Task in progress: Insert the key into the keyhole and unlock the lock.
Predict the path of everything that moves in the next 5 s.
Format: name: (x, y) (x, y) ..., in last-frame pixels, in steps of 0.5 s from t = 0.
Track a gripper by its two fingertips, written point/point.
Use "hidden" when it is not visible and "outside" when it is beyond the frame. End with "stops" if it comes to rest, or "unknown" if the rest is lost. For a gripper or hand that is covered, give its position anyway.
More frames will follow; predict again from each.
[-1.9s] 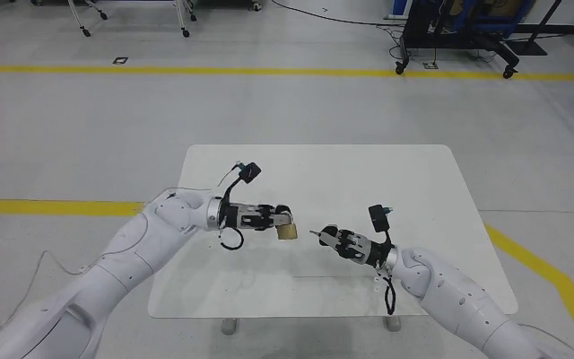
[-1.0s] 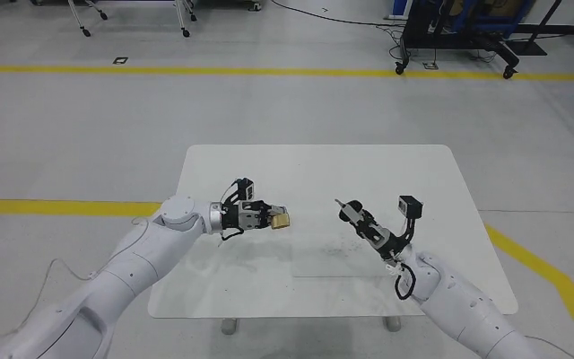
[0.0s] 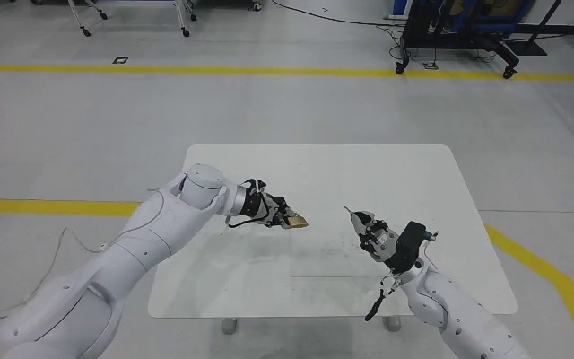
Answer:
brass padlock: (295, 220) (304, 221) (311, 217) (318, 213) (324, 208) (327, 208) (327, 208) (326, 208) (326, 208) (326, 206) (325, 202)
small silver key: (350, 212) (351, 215) (356, 214) (361, 212) (366, 210) (347, 217) (336, 223) (336, 225) (337, 227) (334, 226) (326, 221)
robot's left gripper: (300, 218)/(300, 218) (310, 220)/(310, 219) (319, 224)/(319, 224) (330, 218)/(330, 218) (336, 206)/(336, 206) (335, 206)/(336, 206) (336, 208)/(337, 207) (334, 207)/(334, 207) (334, 207)/(334, 207) (335, 207)/(335, 207) (333, 201)/(333, 201)
robot's right gripper: (351, 213)/(351, 213) (352, 217)/(353, 217) (345, 217)/(345, 217) (337, 219)/(337, 219) (368, 213)/(368, 213) (356, 210)/(357, 210) (333, 225)/(333, 225) (337, 227)/(337, 227) (334, 230)/(334, 230) (339, 227)/(339, 226) (323, 223)/(323, 223)

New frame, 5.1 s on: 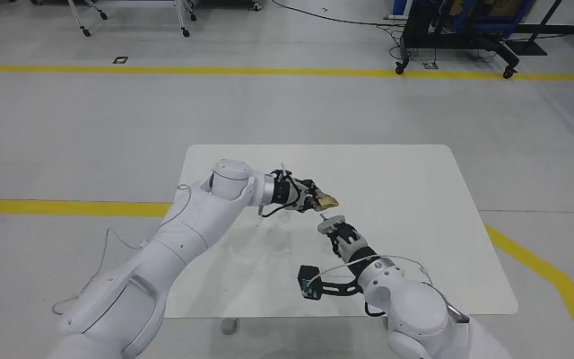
small silver key: (325, 220) (336, 218) (334, 222) (331, 224) (331, 223) (334, 221) (333, 215) stops
robot's right gripper: (325, 221)/(325, 220) (337, 219)/(337, 219) (334, 223)/(334, 222) (332, 224)/(332, 224) (329, 225)/(329, 225) (333, 221)/(333, 220) (333, 216)/(333, 215) (333, 216)/(333, 216) (336, 234)/(337, 201) (326, 235)/(333, 202) (330, 247)/(340, 193)

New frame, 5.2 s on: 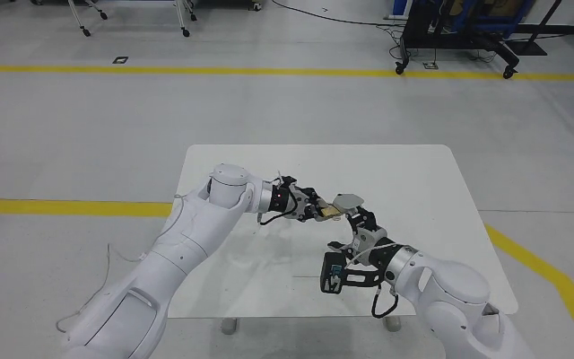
brass padlock: (328, 210) (318, 201) (309, 197) (307, 201) (312, 191) (314, 185) (314, 181) (314, 177) (315, 183) (318, 194) (319, 207)
small silver key: (335, 216) (323, 208) (315, 203) (314, 205) (318, 196) (321, 190) (321, 185) (322, 181) (323, 187) (325, 200) (326, 213)
robot's left gripper: (334, 209)/(334, 209) (326, 196)/(326, 196) (319, 191)/(319, 191) (319, 196)/(319, 196) (323, 185)/(323, 185) (323, 181)/(323, 180) (321, 179)/(321, 178) (320, 172)/(320, 172) (316, 166)/(316, 166) (310, 166)/(310, 165) (316, 210)/(316, 209)
robot's right gripper: (330, 247)/(340, 193) (324, 242)/(338, 178) (313, 225)/(316, 193) (309, 213)/(312, 190) (310, 209)/(314, 190) (311, 199)/(315, 182) (314, 190)/(316, 185) (316, 184)/(316, 184) (323, 178)/(323, 177) (322, 197)/(340, 165) (356, 198)/(392, 144)

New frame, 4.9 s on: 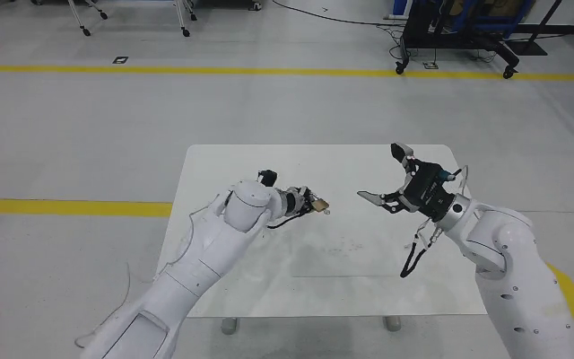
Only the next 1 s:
brass padlock: (319, 204) (316, 222) (314, 237)
small silver key: (326, 211) (323, 219) (321, 226)
robot's left gripper: (316, 198)/(316, 197) (305, 242)/(323, 231) (292, 222)/(323, 188)
robot's right gripper: (357, 198)/(393, 144) (356, 198)/(392, 144) (372, 190)/(409, 135)

